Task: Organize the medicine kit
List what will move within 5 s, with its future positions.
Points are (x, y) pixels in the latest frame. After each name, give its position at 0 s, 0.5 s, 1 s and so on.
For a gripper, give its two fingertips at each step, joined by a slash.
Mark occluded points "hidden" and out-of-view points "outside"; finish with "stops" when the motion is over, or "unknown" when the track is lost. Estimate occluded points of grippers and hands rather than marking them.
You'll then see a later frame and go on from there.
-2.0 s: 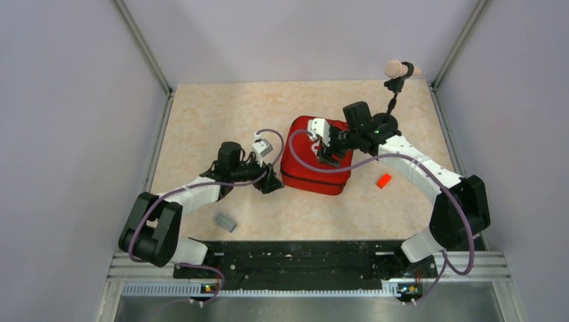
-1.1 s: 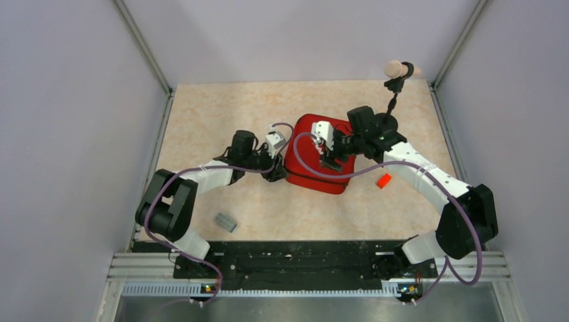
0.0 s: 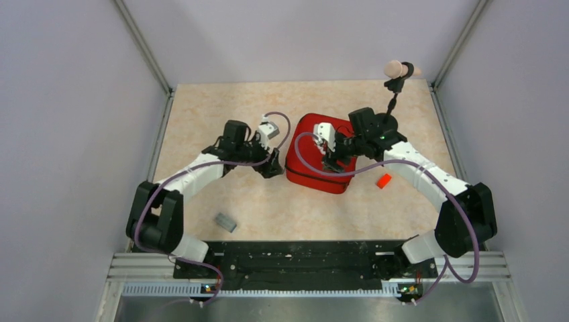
robot's left gripper: (272, 159)/(283, 171) (277, 170)/(279, 172) (283, 166)/(288, 175) (288, 166)/(290, 171) (276, 161)/(279, 168) (269, 157)/(271, 169) (266, 154)/(275, 174) (273, 160)/(278, 167) (281, 163)/(287, 172) (288, 167)/(290, 174) (284, 165)/(285, 173)
robot's right gripper: (323, 167)/(326, 149) (324, 160)/(329, 141) (328, 166)/(333, 147) (330, 167)/(336, 149) (332, 168)/(338, 150) (332, 170)/(338, 153) (332, 169)/(338, 151) (332, 171)/(339, 153) stops

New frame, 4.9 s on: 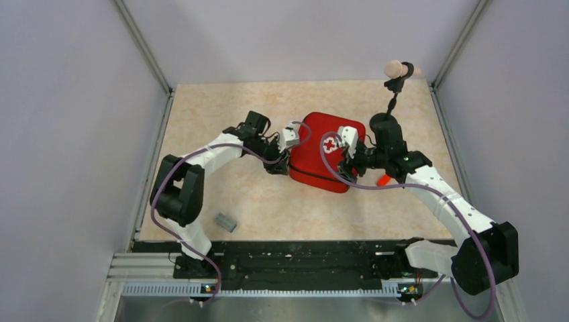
robot's left gripper: (287, 166)/(289, 173) (274, 159)/(275, 171) (271, 158)/(274, 168) (269, 158)/(274, 166) (269, 158)/(275, 164) (262, 156)/(264, 168) (262, 164)/(262, 174) (257, 152)/(258, 162) (251, 140)/(255, 151) (251, 151)/(252, 161) (247, 145)/(249, 167)
robot's right gripper: (335, 173)/(342, 155) (336, 175)/(342, 158) (334, 174)/(341, 156) (343, 176)/(352, 156) (356, 179)/(370, 154) (346, 175)/(358, 151) (338, 176)/(350, 152) (336, 168)/(351, 146) stops

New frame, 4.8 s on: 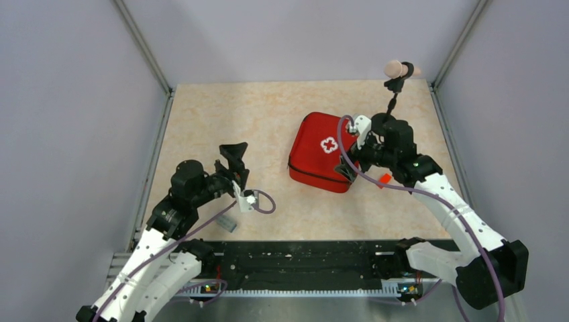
robot's left gripper: (248, 145)/(250, 169) (250, 155)/(250, 155) (256, 147)/(255, 164) (270, 154)/(271, 158) (278, 170)/(284, 187) (291, 161)/(293, 170) (284, 168)/(285, 175) (281, 165)/(282, 173) (281, 161)/(283, 169) (280, 162)/(283, 169) (277, 153)/(284, 173)

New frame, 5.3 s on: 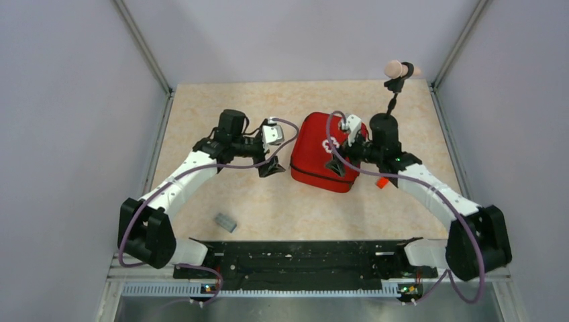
robot's left gripper: (281, 145)/(285, 168) (280, 138)/(284, 163) (278, 127)/(284, 152) (269, 107)/(281, 128) (280, 134)/(288, 155) (283, 159)/(292, 170) (285, 159)/(286, 171) (290, 157)/(291, 166) (293, 165)/(294, 169) (289, 166)/(289, 166) (295, 165)/(297, 173)
robot's right gripper: (326, 163)/(340, 145) (289, 139)/(299, 122) (290, 143)/(297, 125) (297, 139)/(305, 122) (320, 146)/(333, 130) (328, 152)/(341, 136) (329, 153)/(342, 137) (331, 153)/(344, 137) (333, 153)/(346, 137) (338, 157)/(352, 140) (339, 162)/(352, 144)

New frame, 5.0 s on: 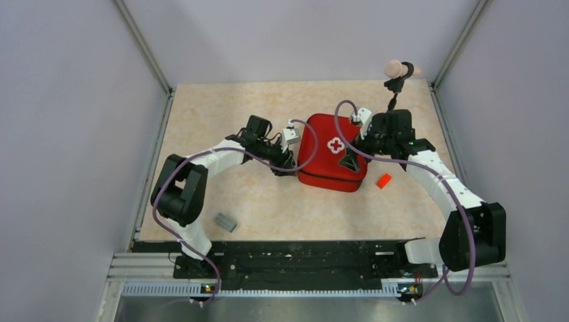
robot's left gripper: (295, 165)/(297, 173) (299, 166)/(301, 172) (300, 170)/(300, 170) (295, 165)/(296, 167) (301, 167)/(302, 172) (307, 166)/(307, 166) (301, 166)/(301, 166) (295, 166)/(295, 166) (297, 164)/(297, 164) (299, 160)/(299, 160) (297, 158)/(298, 162)
robot's right gripper: (339, 162)/(352, 144) (339, 162)/(352, 144) (340, 162)/(353, 144) (340, 164)/(353, 146) (341, 165)/(353, 147) (341, 165)/(353, 147) (342, 166)/(354, 148) (330, 167)/(335, 143) (313, 169)/(312, 148) (303, 170)/(302, 158) (299, 161)/(299, 161)

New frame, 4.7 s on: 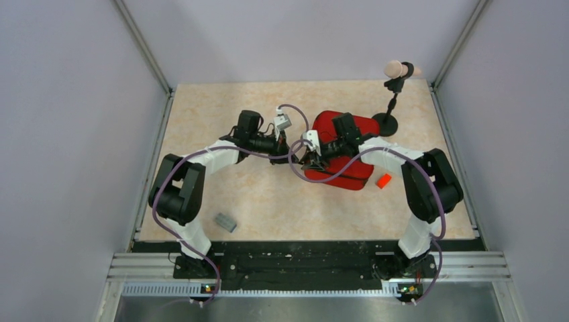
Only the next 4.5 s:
red first aid kit case: (340, 150) (341, 150) (341, 150) (343, 150) (346, 155) (347, 156) (331, 159) (325, 160) (325, 158) (321, 148)
robot's left gripper: (299, 161)/(299, 161) (296, 159)/(298, 164) (285, 156)/(287, 159) (302, 145)/(309, 144) (312, 148)/(312, 148) (312, 151)/(312, 151) (259, 122)/(260, 122) (281, 138)/(288, 138) (295, 145)/(296, 145) (289, 136)/(289, 136)
robot's right gripper: (301, 168)/(300, 162) (299, 162)/(299, 161) (300, 164)/(300, 163) (301, 166)/(300, 166) (302, 169)/(302, 169) (312, 180)/(312, 180) (289, 171)/(289, 170) (278, 167)/(278, 166) (283, 170)/(283, 170) (321, 186)/(321, 186)

